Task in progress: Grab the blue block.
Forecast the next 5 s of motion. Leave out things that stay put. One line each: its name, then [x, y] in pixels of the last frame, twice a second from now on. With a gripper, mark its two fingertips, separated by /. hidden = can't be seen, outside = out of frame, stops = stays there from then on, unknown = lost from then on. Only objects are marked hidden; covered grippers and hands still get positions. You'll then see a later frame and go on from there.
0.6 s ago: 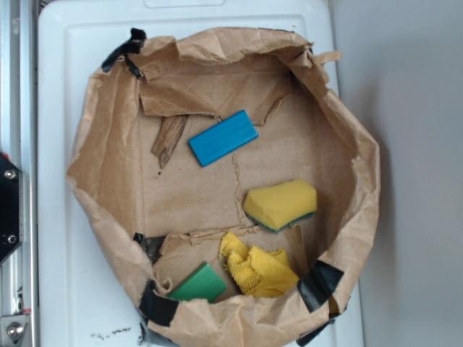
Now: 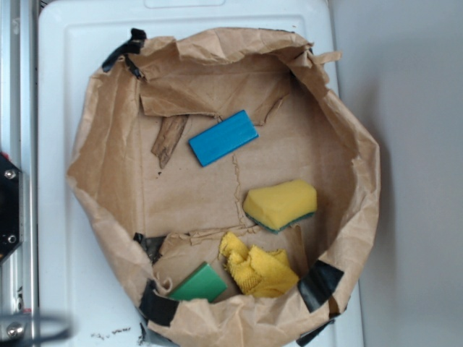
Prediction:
yellow and green sponge: [280, 206] [280, 206] [280, 206] [280, 206] [280, 206] [280, 206] [280, 206] [287, 206] [312, 206] [316, 202] [314, 200]
black robot gripper: outside outside outside [241, 202]/[231, 119] [245, 202]/[235, 120] [245, 199]/[236, 118] [230, 180]/[217, 101] [238, 193]/[227, 121] [262, 205]/[251, 139] [259, 203]/[249, 134] [237, 188]/[229, 102]

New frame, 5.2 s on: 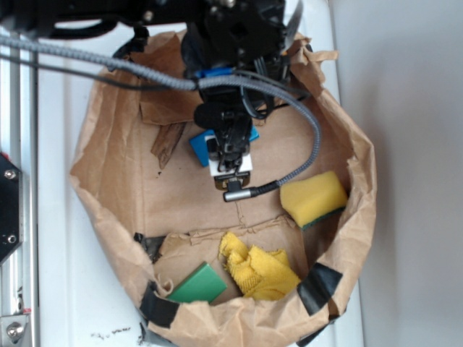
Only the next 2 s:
black robot gripper: [232, 180]/[225, 90] [230, 175]/[223, 95] [231, 173]/[223, 103] [233, 178]/[226, 108] [235, 183]/[228, 113]

